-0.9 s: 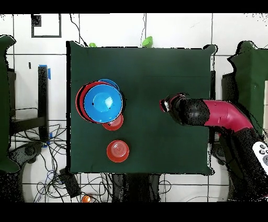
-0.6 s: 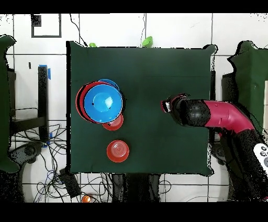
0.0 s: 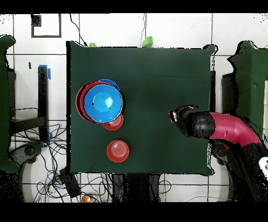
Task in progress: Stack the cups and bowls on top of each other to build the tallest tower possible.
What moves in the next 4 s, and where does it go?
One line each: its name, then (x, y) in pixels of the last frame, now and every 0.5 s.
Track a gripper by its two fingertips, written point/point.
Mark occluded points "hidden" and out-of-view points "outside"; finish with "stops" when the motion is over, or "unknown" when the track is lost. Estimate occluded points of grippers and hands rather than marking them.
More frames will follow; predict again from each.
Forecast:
gripper: (173, 111)/(182, 109) (172, 121)/(181, 119) (168, 136)/(176, 134) (161, 146)/(169, 144) (156, 144)/(164, 142) (147, 140)/(155, 138) (132, 139)/(140, 137) (118, 139)/(127, 138) (121, 143)/(129, 143)

